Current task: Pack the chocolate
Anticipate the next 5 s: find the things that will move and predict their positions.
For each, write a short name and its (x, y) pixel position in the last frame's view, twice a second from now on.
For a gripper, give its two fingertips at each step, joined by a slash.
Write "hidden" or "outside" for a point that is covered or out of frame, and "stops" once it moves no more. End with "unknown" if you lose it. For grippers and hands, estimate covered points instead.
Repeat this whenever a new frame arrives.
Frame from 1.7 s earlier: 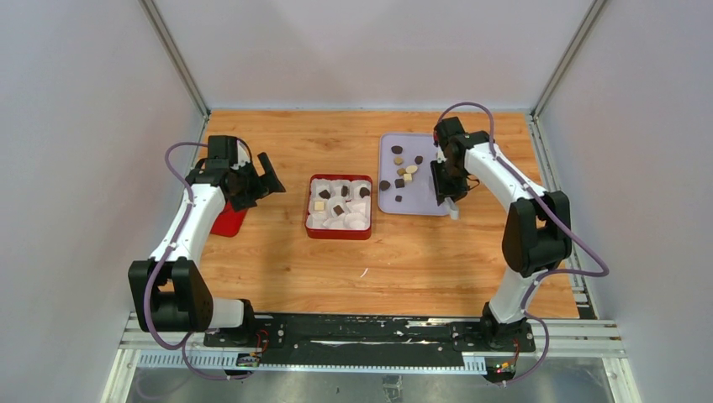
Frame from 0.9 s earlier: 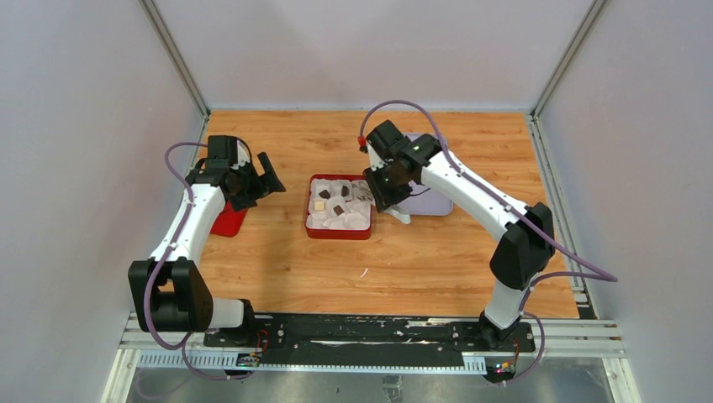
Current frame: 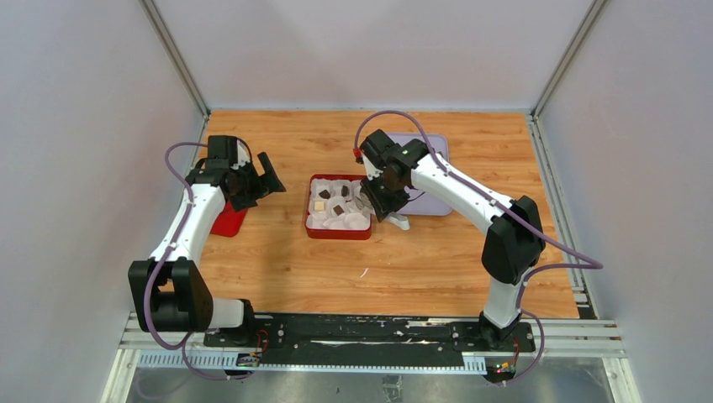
metal tongs: (383, 210) (383, 210) (409, 193) (435, 181) (445, 183) (445, 183) (443, 184) (397, 202) (354, 221) (350, 228) (349, 227)
dark round chocolate: hidden hidden hidden hidden hidden hidden (430, 167) (375, 183) (325, 204) (322, 214) (318, 220)
robot's right gripper: (379, 220)/(388, 215) (379, 220)/(388, 215) (391, 194)/(399, 191) (430, 196)/(441, 195) (443, 199)/(455, 199) (441, 194)/(452, 194) (440, 195)/(450, 195) (380, 210)/(389, 205) (349, 234)/(357, 228) (346, 238)/(353, 232) (345, 237)/(353, 231)

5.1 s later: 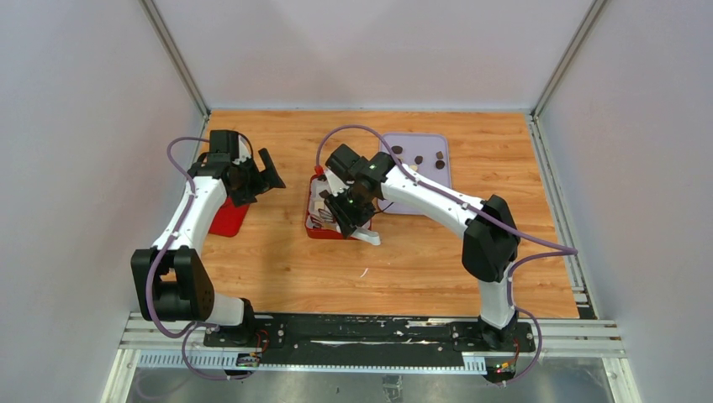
metal tongs: (349, 227) (362, 206) (409, 192) (418, 187) (416, 186) (414, 184) (415, 184) (416, 186) (422, 196) stops
robot's right gripper: (345, 237)/(353, 231) (359, 212)/(362, 210) (417, 198)/(427, 197) (420, 202)/(431, 200) (415, 197)/(427, 195) (412, 194)/(422, 192) (416, 186)/(425, 184) (412, 192)/(419, 191) (421, 214)/(432, 211) (418, 207)/(431, 205) (418, 200)/(426, 199)

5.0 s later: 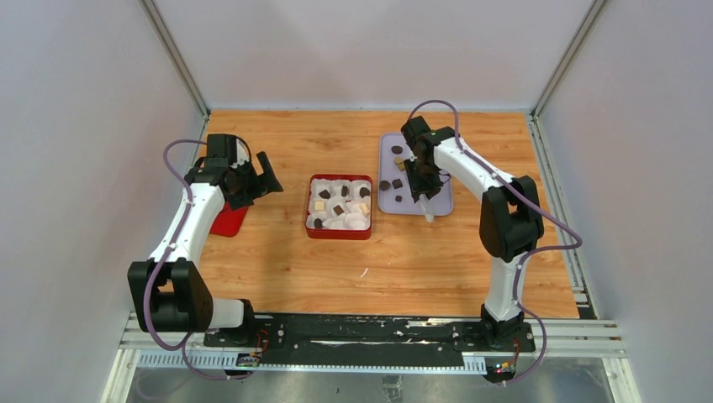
metal tongs: (419, 191) (417, 189) (382, 219) (371, 232) (371, 235) (371, 236) (371, 236) (371, 236) (383, 225) (423, 199) (436, 187)
white square chocolate: hidden (398, 163) (353, 199) (340, 212) (340, 215) (340, 216) (338, 218) (336, 221) stops
robot's right gripper: (418, 200)/(427, 199) (413, 195)/(422, 193) (373, 234)/(380, 229) (369, 241)/(376, 236) (369, 244)/(376, 238) (369, 244)/(376, 238) (369, 244)/(377, 238) (368, 245)/(377, 238) (368, 240)/(375, 234) (409, 195)/(416, 193) (432, 198)/(442, 197)

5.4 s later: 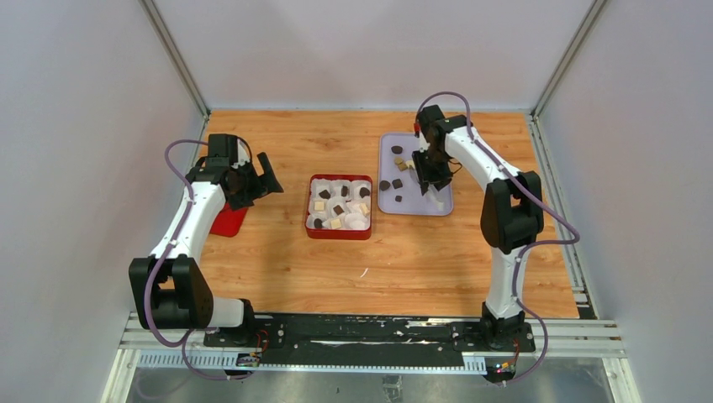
metal tongs: (427, 181) (421, 177) (415, 185) (400, 203) (389, 220) (387, 226) (385, 232) (390, 226) (400, 210) (440, 205) (490, 211)
white oval chocolate: (411, 165) hidden hidden hidden (361, 198) (359, 207) (357, 216) (357, 221) stops
robot's left gripper: (254, 203)/(281, 189) (253, 203)/(281, 189) (253, 202)/(281, 189) (254, 202)/(282, 188) (255, 202)/(282, 188) (255, 202)/(282, 188) (255, 202)/(282, 188) (255, 202)/(282, 188) (255, 203)/(282, 189) (250, 204)/(278, 191) (236, 207)/(266, 196)
robot's right gripper: (424, 193)/(435, 192) (418, 185)/(430, 183) (422, 187)/(430, 186) (425, 196)/(433, 195) (384, 232)/(392, 227) (382, 240)/(389, 235) (383, 243)/(391, 237) (383, 244)/(392, 238) (383, 236)/(390, 231) (457, 197)/(465, 197) (479, 212)/(504, 220)

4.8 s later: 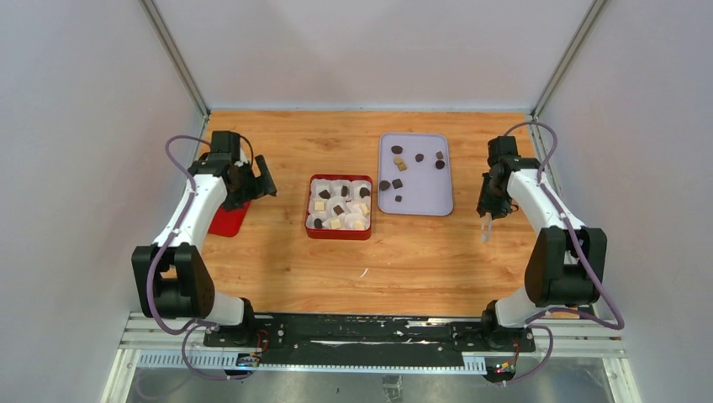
red box lid: (221, 203) (221, 203) (221, 203) (231, 205) (241, 200) (253, 182) (279, 164) (316, 148) (323, 135) (323, 155) (321, 156)
robot's left gripper: (244, 206)/(273, 193) (225, 208)/(256, 200) (240, 206)/(254, 206) (253, 202)/(254, 202) (272, 192)/(272, 192) (271, 167)/(271, 167) (293, 140)/(293, 140) (319, 140)/(319, 140) (320, 130)/(320, 130) (323, 153)/(323, 153) (317, 134)/(317, 134)
robot's right gripper: (484, 215)/(492, 217) (478, 199)/(507, 209) (475, 189)/(506, 201) (477, 188)/(508, 201) (472, 177)/(501, 189) (445, 160)/(470, 172) (382, 159)/(398, 162) (373, 158)/(380, 153) (364, 122)/(358, 122) (373, 135)/(372, 124) (374, 180)/(398, 156)

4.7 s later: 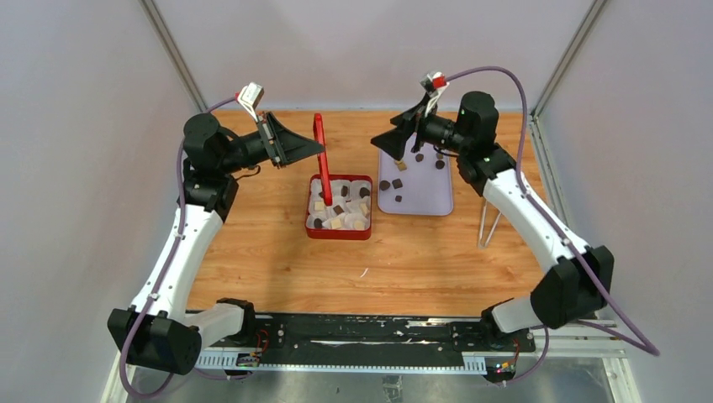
red box lid: (323, 159) (319, 154) (315, 149) (313, 145) (317, 145) (332, 143) (336, 144) (334, 146) (334, 148) (346, 146) (351, 143)
robot's left gripper: (324, 146)/(324, 146) (311, 126)/(311, 126) (306, 119)/(306, 119) (305, 118)/(305, 118) (304, 124)/(304, 104) (291, 144)/(300, 116) (304, 154)/(315, 127) (314, 144)/(315, 142) (317, 145)/(318, 143) (328, 140)/(329, 139) (330, 139)/(331, 138)
robot's right gripper: (372, 138)/(390, 120) (358, 197)/(383, 170) (326, 192)/(353, 166) (317, 168)/(327, 160) (326, 162)/(329, 160) (345, 151)/(347, 149) (341, 150)/(342, 148) (338, 153)/(339, 151) (351, 171)/(366, 148) (408, 146)/(439, 128) (388, 165)/(392, 172)

